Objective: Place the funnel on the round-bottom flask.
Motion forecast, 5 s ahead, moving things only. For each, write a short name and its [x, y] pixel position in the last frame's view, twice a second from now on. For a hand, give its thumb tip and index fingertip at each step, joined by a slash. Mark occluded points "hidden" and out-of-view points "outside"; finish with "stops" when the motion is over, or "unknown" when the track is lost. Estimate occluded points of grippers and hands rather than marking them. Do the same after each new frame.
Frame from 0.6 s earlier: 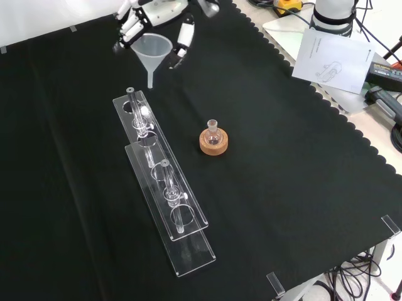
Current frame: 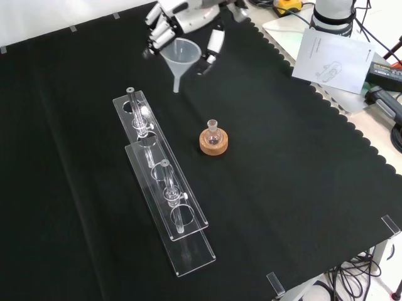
translucent plastic funnel: [180, 58] [195, 69] [209, 80] [220, 90] [217, 96] [214, 97] [212, 100] [211, 104] [212, 105] stops
white five-fingered robot hand: [199, 72]/[146, 55] [213, 82]/[162, 68] [228, 93]/[178, 81] [239, 102]/[190, 92] [235, 108]/[187, 99] [231, 108]/[184, 100] [230, 111]/[182, 103] [230, 115]/[183, 107] [228, 116]/[183, 109] [228, 116]/[185, 111] [229, 118]/[185, 112]

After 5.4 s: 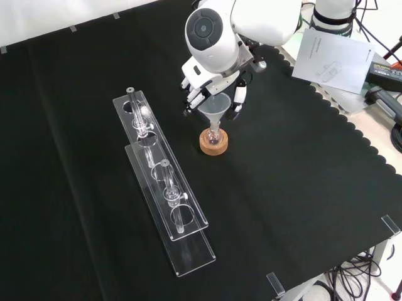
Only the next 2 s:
white five-fingered robot hand: [230, 119]/[186, 114] [229, 120]/[185, 116] [234, 118]/[183, 112] [239, 116]/[182, 106] [244, 114]/[180, 102]

